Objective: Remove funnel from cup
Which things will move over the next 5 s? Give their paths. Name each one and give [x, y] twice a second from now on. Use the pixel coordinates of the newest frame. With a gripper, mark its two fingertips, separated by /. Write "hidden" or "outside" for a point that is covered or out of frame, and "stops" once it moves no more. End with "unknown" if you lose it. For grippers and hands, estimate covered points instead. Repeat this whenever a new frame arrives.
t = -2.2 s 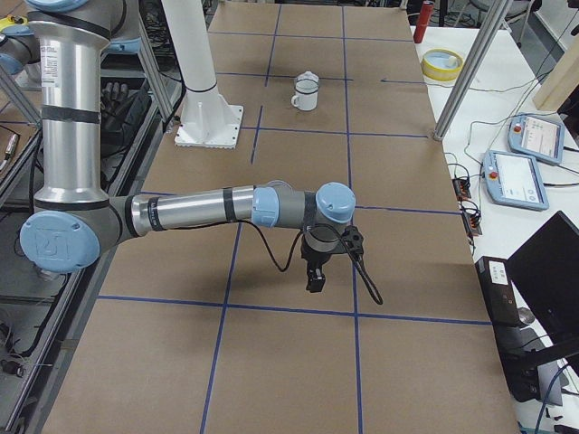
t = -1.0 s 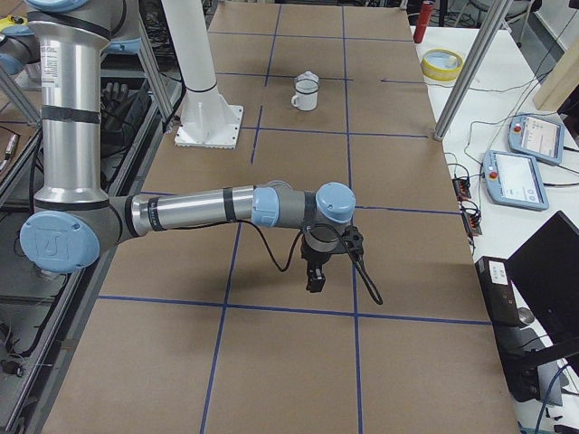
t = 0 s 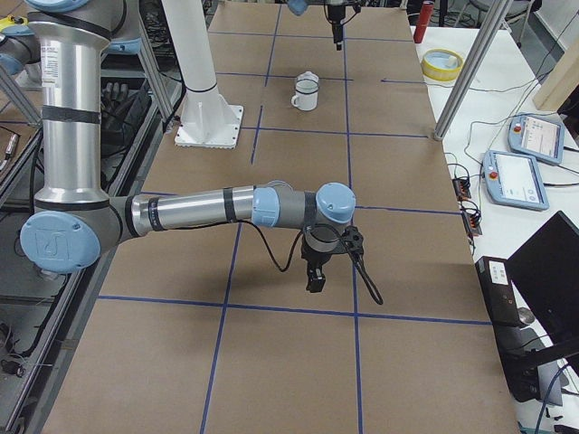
clear funnel: [307, 87] [307, 87] [307, 87] [307, 84] [310, 71] [313, 59] [350, 61] [373, 70] [386, 80] [386, 85] [385, 89]
robot's left gripper: [336, 48]/[339, 54] [318, 75]/[322, 84] [311, 88]/[314, 95] [310, 93]/[311, 96] [308, 89]/[309, 89] [320, 62]/[320, 63] [362, 57]/[363, 57] [394, 69]/[394, 69] [394, 79]/[395, 78] [390, 83]/[393, 82] [381, 69]/[393, 67]

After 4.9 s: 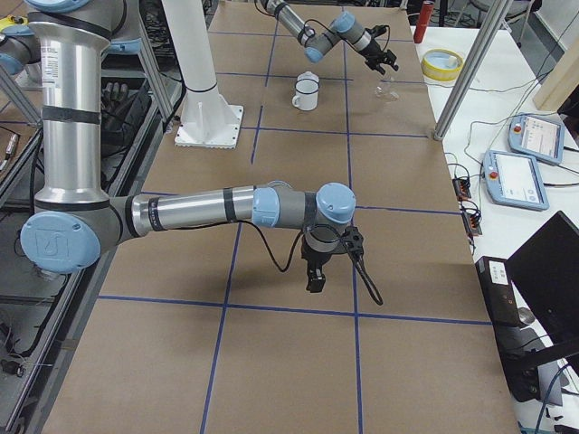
robot's left gripper: [384, 73]/[396, 70] [353, 45]/[359, 50] [328, 41]/[330, 50] [312, 62]/[314, 70] [305, 72]/[307, 80] [305, 74]/[306, 82] [306, 77]/[308, 84] [310, 75]/[312, 82] stops

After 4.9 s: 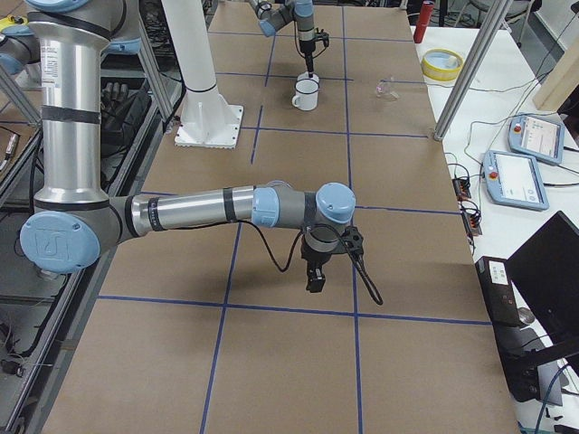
white lid with knob: [308, 79] [307, 73] [307, 67] [308, 64] [312, 68] [310, 73] [308, 78] [307, 81] stops
robot's left gripper: [310, 74]/[312, 81] [310, 77]/[311, 81] [310, 72]/[310, 76] [310, 59]/[311, 63] [315, 66]/[317, 70] [311, 75]/[313, 79] [309, 77]/[311, 81] stops

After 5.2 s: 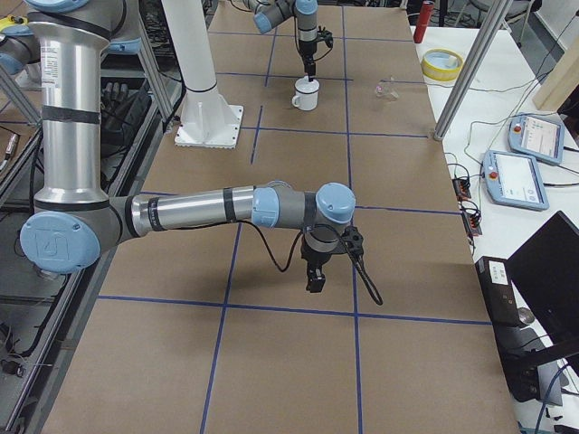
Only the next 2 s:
robot's left gripper: [308, 76]/[312, 84] [321, 53]/[321, 63] [332, 16]/[328, 24] outside/[315, 1] outside

